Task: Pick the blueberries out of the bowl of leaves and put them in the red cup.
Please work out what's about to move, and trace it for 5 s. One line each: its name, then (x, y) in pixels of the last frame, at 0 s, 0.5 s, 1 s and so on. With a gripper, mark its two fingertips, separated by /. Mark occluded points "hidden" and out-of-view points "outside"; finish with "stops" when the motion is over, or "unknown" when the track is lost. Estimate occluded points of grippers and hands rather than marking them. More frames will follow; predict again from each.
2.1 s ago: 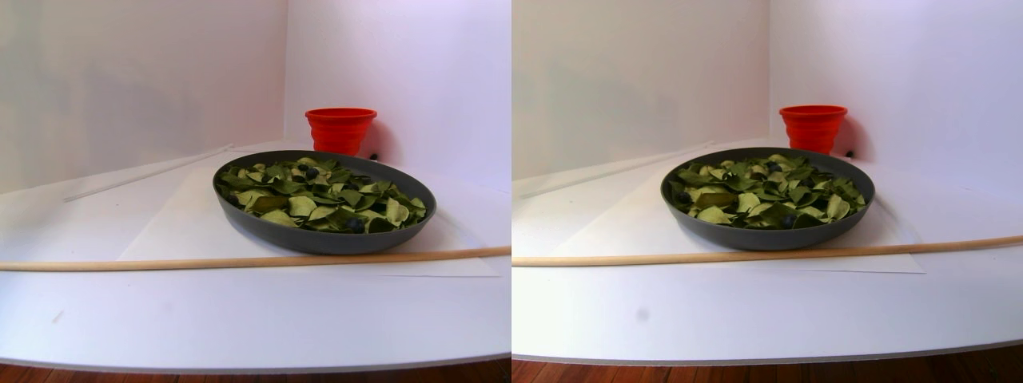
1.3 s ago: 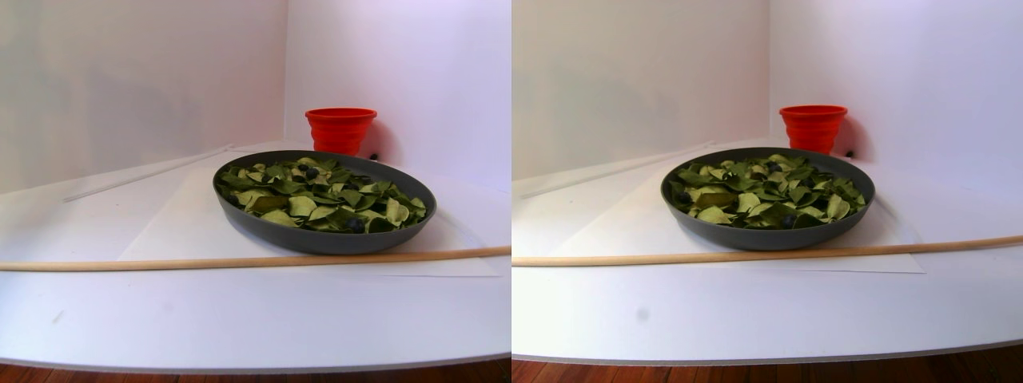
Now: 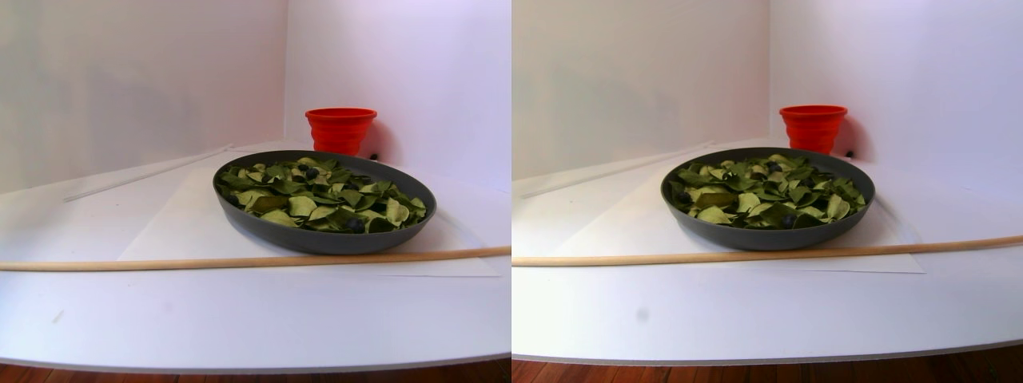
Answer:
black gripper with pink fingertips: outside outside outside outside outside outside (304, 0)/(337, 0) (306, 27)/(339, 21) (308, 56)/(340, 51) (309, 79)/(340, 74) (308, 97)/(338, 93)

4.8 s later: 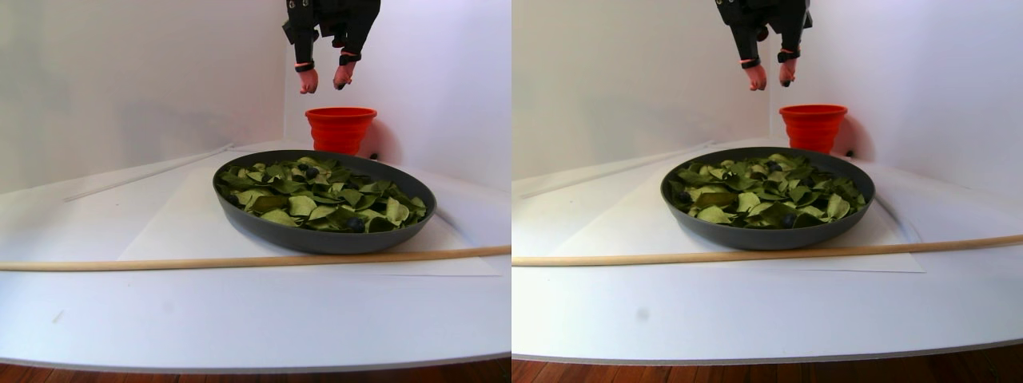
black gripper with pink fingertips: (310, 91)/(340, 86) (306, 107)/(334, 102) (304, 122)/(331, 118) (300, 135)/(328, 131) (298, 145)/(328, 142) (298, 154)/(328, 152) (297, 164)/(328, 162) (298, 170)/(328, 168) stops

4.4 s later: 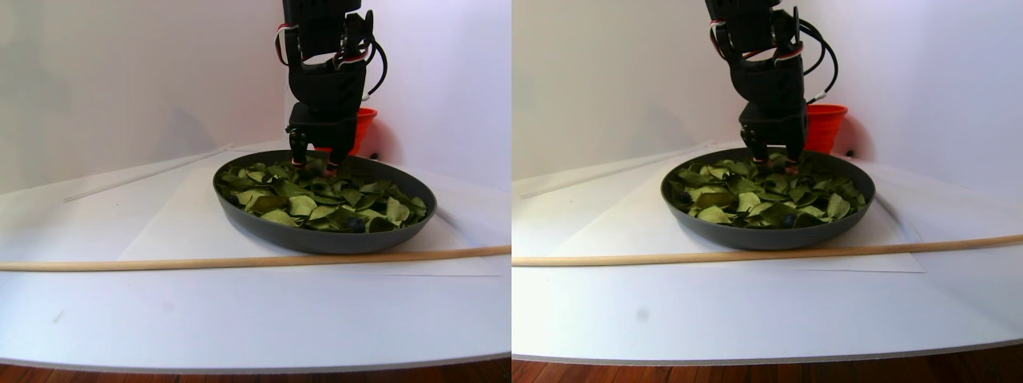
dark blueberry: (312, 172) (313, 170) (315, 167) (317, 164) (317, 146) (322, 139) (327, 134) (332, 124) (334, 96) (338, 79) (340, 87)
black gripper with pink fingertips: (301, 177)/(331, 174) (302, 173)/(330, 170) (304, 170)/(329, 167) (305, 166)/(328, 163) (305, 146)/(328, 143) (309, 141)/(333, 138) (315, 135)/(338, 132) (320, 124)/(343, 121) (323, 97)/(345, 93) (327, 81)/(349, 76) (330, 87)/(351, 83)

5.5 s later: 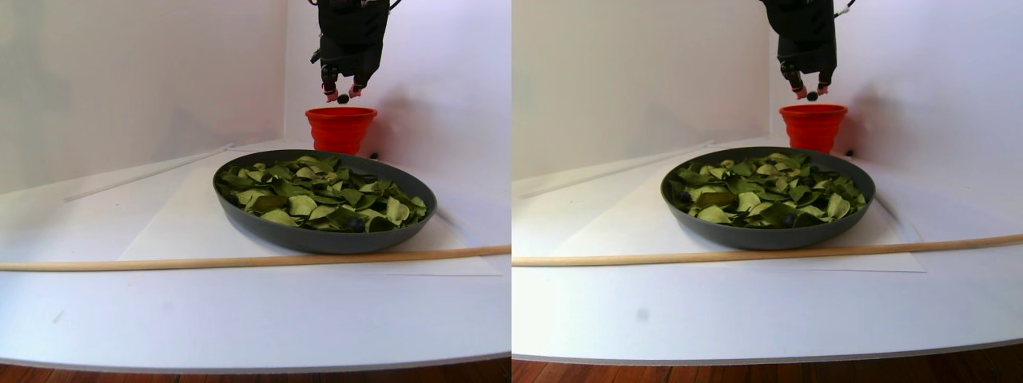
black gripper with pink fingertips: (332, 99)/(353, 94) (331, 108)/(356, 104) (331, 109)/(358, 106) (332, 98)/(358, 94) (336, 94)/(363, 89) (342, 95)/(371, 91) (348, 104)/(379, 99) (348, 104)/(379, 101) (350, 118)/(380, 115) (349, 132)/(380, 130) (347, 145)/(379, 145)

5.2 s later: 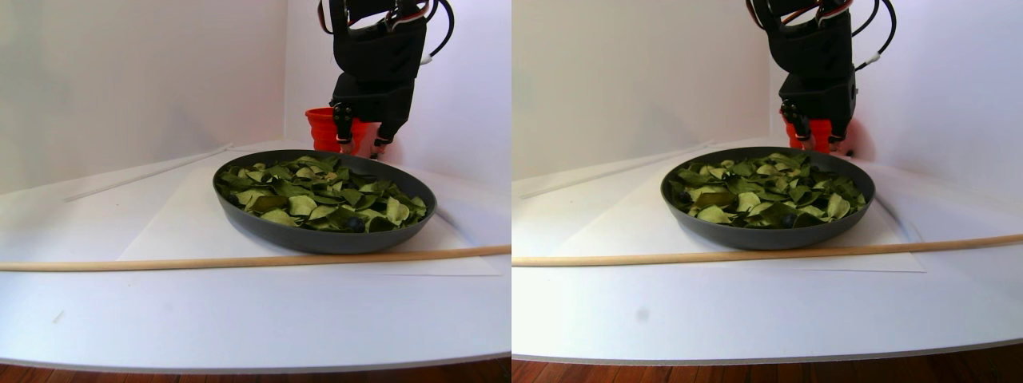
black gripper with pink fingertips: (344, 153)/(376, 153) (339, 163)/(371, 163) (337, 168)/(369, 168) (335, 169)/(367, 170) (331, 170)/(363, 173) (332, 172)/(363, 175) stops

